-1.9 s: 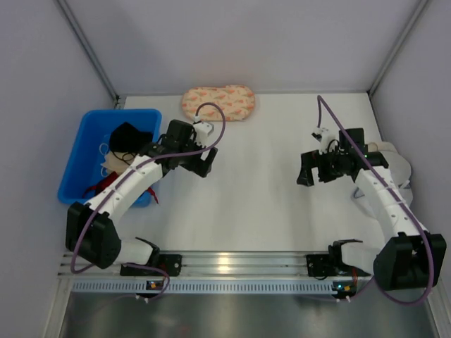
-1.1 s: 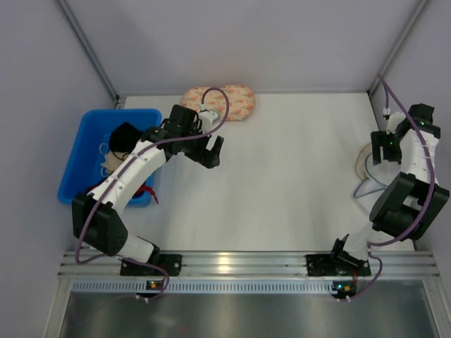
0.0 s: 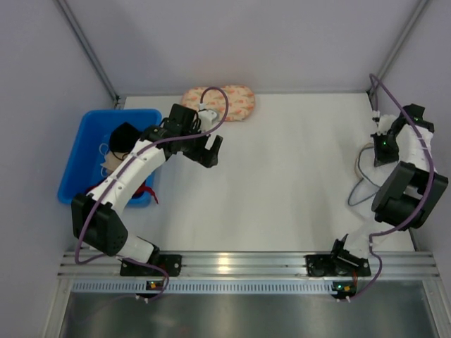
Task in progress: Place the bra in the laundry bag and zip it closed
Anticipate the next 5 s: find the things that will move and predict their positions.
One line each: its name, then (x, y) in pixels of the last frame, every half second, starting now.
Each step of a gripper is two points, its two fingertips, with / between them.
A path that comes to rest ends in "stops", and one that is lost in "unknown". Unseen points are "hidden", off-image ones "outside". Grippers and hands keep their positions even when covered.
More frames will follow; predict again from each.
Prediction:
white mesh laundry bag: (376, 184) (326, 159) (257, 158) (254, 170) (253, 173) (256, 168) (248, 164) (236, 160) (242, 151) (252, 144) (257, 142)
robot's left gripper: (197, 151)/(216, 162) (192, 141)/(212, 149) (182, 146)/(201, 148) (207, 145)/(221, 144) (235, 145)/(245, 142) (244, 143)/(244, 143) (236, 137)/(236, 137) (234, 138)/(234, 137) (205, 144)/(214, 136) (216, 170)/(229, 163) (231, 166)/(234, 164)
robot's right gripper: (375, 165)/(375, 165) (324, 139)/(324, 139) (259, 138)/(259, 138) (253, 150)/(253, 150) (254, 158)/(254, 158) (255, 160)/(257, 148) (239, 157)/(252, 138) (233, 154)/(237, 150) (253, 140)/(253, 140) (274, 127)/(274, 127) (278, 131)/(278, 131)

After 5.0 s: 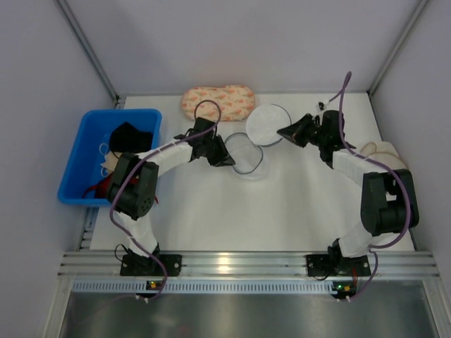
white mesh laundry bag: (257, 142) (268, 137) (262, 146) stops
black bra: (131, 141) (131, 141) (131, 141) (131, 141) (131, 141) (131, 141) (131, 138) (136, 117) (155, 117) (213, 158) (229, 164)
robot's left gripper: (232, 163)/(234, 162) (230, 143)/(230, 143) (223, 149)/(233, 148) (187, 114)/(207, 113) (108, 127)/(130, 121) (105, 129)/(122, 126) (121, 133)/(126, 131) (122, 111)/(122, 111) (130, 93)/(130, 93) (204, 143)/(204, 143) (215, 146)/(215, 146)
robot's right gripper: (279, 131)/(279, 131) (300, 135)/(300, 135) (295, 138)/(301, 150) (304, 131)/(318, 139) (301, 137)/(322, 129) (300, 143)/(319, 135) (297, 150)/(316, 144) (298, 149)/(316, 141) (294, 150)/(309, 142) (264, 164)/(271, 153) (241, 156)/(245, 152)

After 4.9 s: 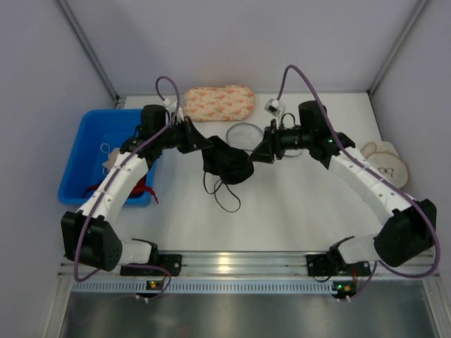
black bra: (228, 164) (233, 166) (236, 176) (237, 188) (238, 201) (239, 205) (237, 204) (233, 210) (250, 202) (265, 198) (268, 196)
robot's left gripper: (212, 145)/(212, 145) (218, 148)/(218, 148) (218, 164)/(218, 164) (216, 178)/(216, 178) (223, 189)/(223, 189) (225, 191)/(225, 191) (223, 189)/(227, 188) (208, 176)/(217, 179) (203, 179)/(212, 185) (220, 184)/(229, 192) (233, 186)/(233, 186)
robot's right gripper: (248, 158)/(252, 153) (219, 170)/(225, 166) (243, 173)/(243, 173) (280, 183)/(280, 183) (276, 202)/(283, 189) (257, 218)/(253, 198) (256, 213)/(254, 210) (246, 202)/(246, 202) (275, 188)/(275, 188) (294, 193)/(294, 193) (302, 193)/(302, 193)

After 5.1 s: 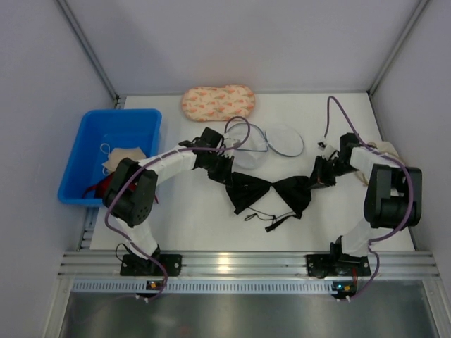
black bra: (269, 195) (252, 203) (252, 204) (252, 204) (252, 204) (252, 204) (253, 204) (256, 203) stops
robot's left gripper: (231, 185)/(231, 185) (218, 193)/(218, 193) (212, 190)/(221, 194) (211, 169)/(224, 180) (245, 216)/(246, 229) (260, 223)/(259, 235) (260, 230)/(260, 230) (274, 197)/(274, 197) (261, 189)/(262, 191) (231, 162)/(241, 170) (212, 202)/(223, 203)
robot's right gripper: (306, 188)/(306, 188) (288, 197)/(293, 197) (284, 177)/(284, 177) (271, 206)/(271, 206) (269, 205)/(269, 205) (269, 195)/(270, 195) (278, 192)/(280, 192) (283, 187)/(285, 187) (290, 182)/(295, 182) (297, 182)/(306, 183) (293, 183)/(303, 186)

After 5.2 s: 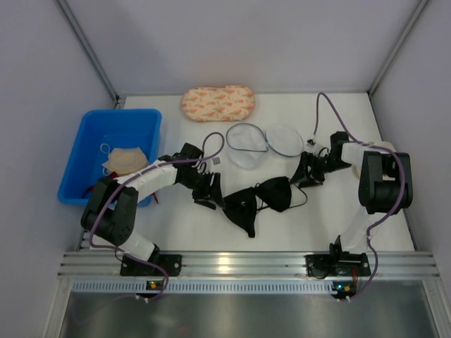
robot's left gripper: (216, 208)/(225, 207) (229, 205)/(229, 205) (255, 191)/(255, 191) (276, 189)/(276, 189) (272, 185)/(272, 185) (271, 186)/(271, 186) (270, 187)/(270, 187) (263, 183)/(268, 182) (242, 180)/(252, 183) (249, 186)/(255, 193) (255, 197)/(255, 197)
robot's right gripper: (290, 183)/(298, 186) (289, 191)/(291, 192) (280, 195)/(280, 195) (278, 192)/(284, 195) (280, 188)/(290, 192) (271, 186)/(285, 186) (261, 192)/(269, 190) (267, 196)/(267, 196) (267, 191)/(267, 191) (262, 194)/(262, 194) (258, 197)/(265, 187)

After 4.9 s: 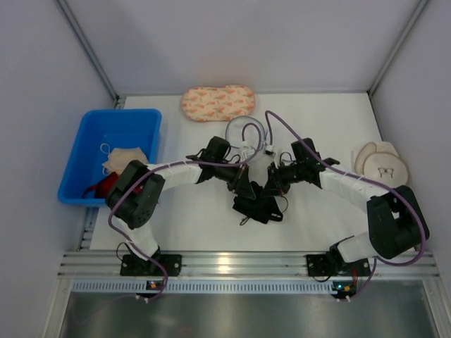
white mesh laundry bag: (264, 140) (264, 140) (264, 140) (264, 140) (264, 140) (264, 140) (264, 141) (266, 144) (265, 146) (260, 150) (251, 156)
black bra: (257, 204) (257, 204) (258, 200) (262, 193) (273, 172) (278, 139) (283, 106) (264, 111) (250, 137) (247, 143) (247, 151)
robot's left gripper: (255, 196)/(256, 197) (255, 198)/(255, 198) (257, 195)/(257, 195) (253, 167)/(260, 177) (221, 98)/(238, 106) (217, 123)/(229, 123) (223, 141)/(228, 139) (232, 148)/(232, 148) (234, 144)/(234, 144) (234, 150)/(234, 150) (232, 138)/(232, 138)
robot's right gripper: (261, 194)/(262, 193) (260, 194)/(268, 184) (255, 202)/(258, 194) (259, 196)/(259, 196) (271, 173)/(271, 172) (278, 131)/(278, 130) (280, 101)/(280, 101) (257, 111)/(258, 111) (246, 139)/(246, 138) (241, 139)/(241, 138) (239, 154)/(239, 154)

